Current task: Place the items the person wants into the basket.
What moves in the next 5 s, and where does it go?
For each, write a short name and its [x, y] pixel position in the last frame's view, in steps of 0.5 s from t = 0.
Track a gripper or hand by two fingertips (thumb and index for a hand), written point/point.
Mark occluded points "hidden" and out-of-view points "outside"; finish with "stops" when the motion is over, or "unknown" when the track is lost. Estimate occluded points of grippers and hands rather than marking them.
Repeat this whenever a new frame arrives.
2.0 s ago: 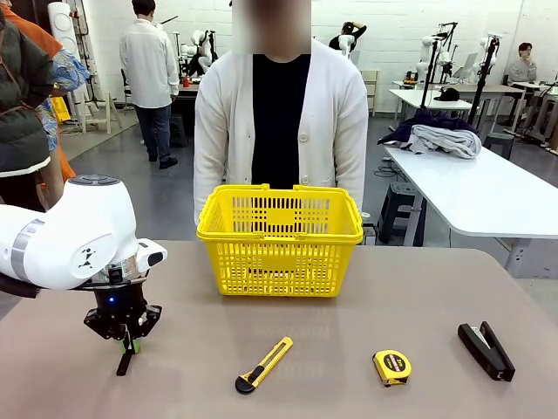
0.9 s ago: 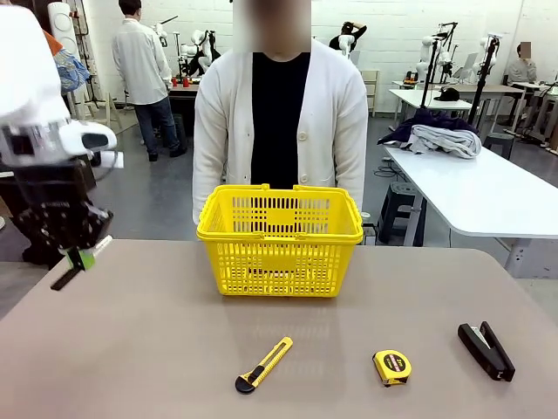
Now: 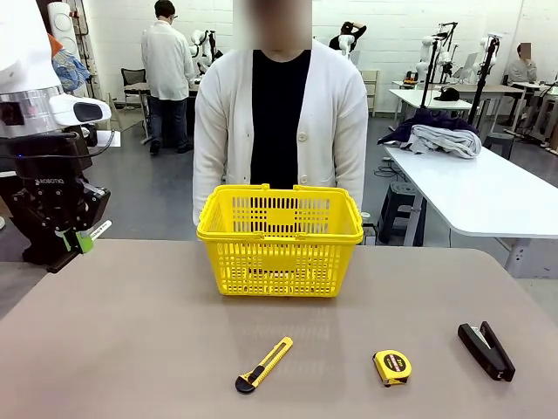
white marker with black cap: [79, 247] [90, 237] [173, 186] [237, 179] [265, 190] [269, 197] [269, 197] [268, 218] [271, 229] [273, 242] [274, 265]
robot's left gripper: [85, 249]/[78, 249] [95, 240]/[88, 239] [177, 189]/[172, 186] [243, 180]/[240, 177] [266, 196]/[265, 194] [267, 201]/[266, 199] [267, 202]/[266, 199] [265, 220]/[265, 217] [267, 234]/[268, 232] [268, 241]/[269, 239] [269, 242]/[270, 235]

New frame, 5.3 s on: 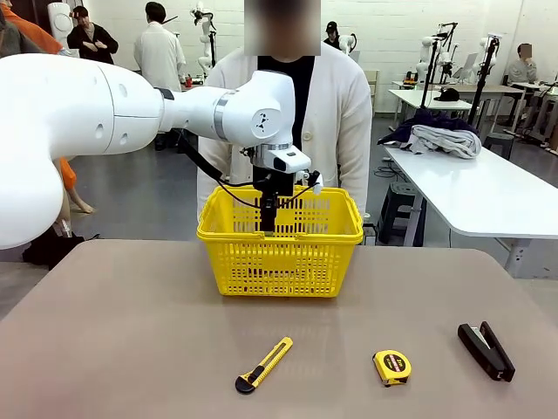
robot's left gripper: [268, 243]/[270, 227] [268, 240]/[271, 223] [251, 199]/[252, 181] [164, 194]/[162, 170] [121, 237]/[119, 207] [123, 239]/[121, 210] [122, 239]/[120, 209] [58, 229]/[71, 205] outside outside outside

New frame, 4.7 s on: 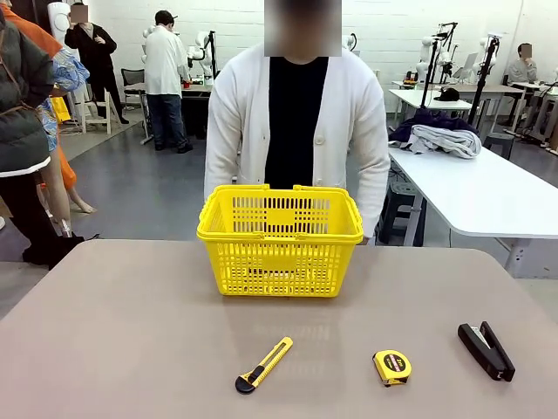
hand on the right: outside outside outside [433, 276]/[471, 310] [428, 274]/[464, 308] [423, 273]/[458, 305] [420, 272]/[454, 304] [419, 272]/[452, 302] [414, 265]/[441, 288] [409, 257]/[428, 271] [358, 229]/[365, 235]
robot's right gripper: outside outside outside outside outside outside outside/[519, 270] [551, 309]/[510, 311] [549, 312]/[508, 314] [540, 316]/[499, 318] [511, 325]/[469, 326]

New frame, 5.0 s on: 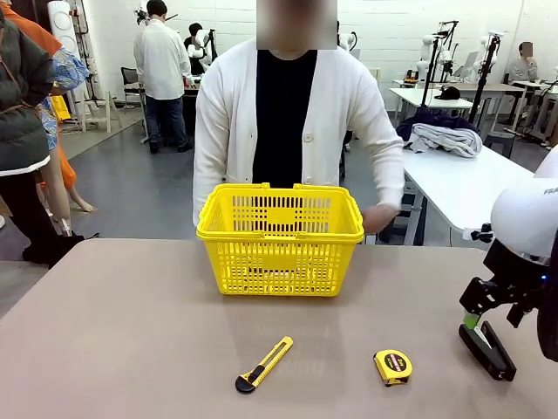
black stapler: [487, 351] [487, 351] [487, 351] [488, 351] [490, 351] [496, 342] [515, 287] [520, 214] [507, 200] [485, 191] [445, 182]
robot's right gripper: [511, 325]/[469, 326] [501, 332]/[460, 336] [501, 338]/[460, 343] [485, 346]/[473, 348] [483, 345]/[476, 346] [489, 344]/[471, 346] [516, 277]/[496, 280] [513, 198]/[491, 199] [511, 197]/[489, 199] [511, 197]/[489, 199] [436, 173]/[421, 179]

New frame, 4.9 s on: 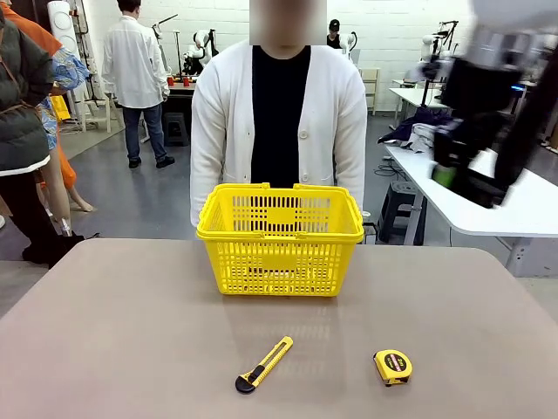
black stapler: [467, 183] [354, 175] [302, 189] [292, 194] [291, 194] [288, 208] [283, 227] [279, 244] [277, 254] [277, 267] [276, 272]
robot's right gripper: [469, 181]/[451, 187] [334, 168]/[326, 174] [291, 188]/[286, 196] [282, 193]/[278, 201] [282, 193]/[278, 201] [276, 204]/[273, 212] [274, 225]/[272, 233] [271, 244]/[269, 252] [268, 254]/[266, 260] [268, 249]/[265, 260] [268, 243]/[265, 258]

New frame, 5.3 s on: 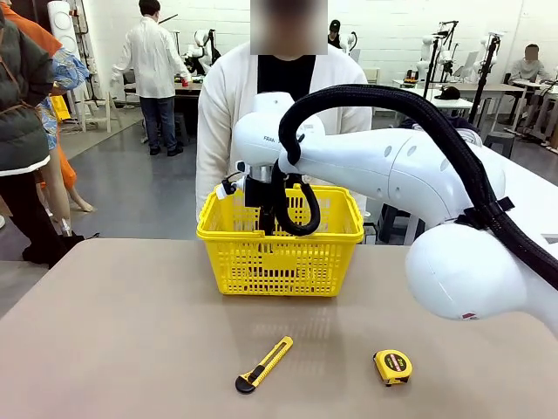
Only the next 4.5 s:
robot's right gripper: [268, 240]/[264, 255] [281, 189]/[272, 204] [343, 158]/[324, 172] [436, 207]/[410, 225] [464, 249]/[440, 269] [463, 247]/[439, 267] [464, 245]/[440, 265] outside outside outside

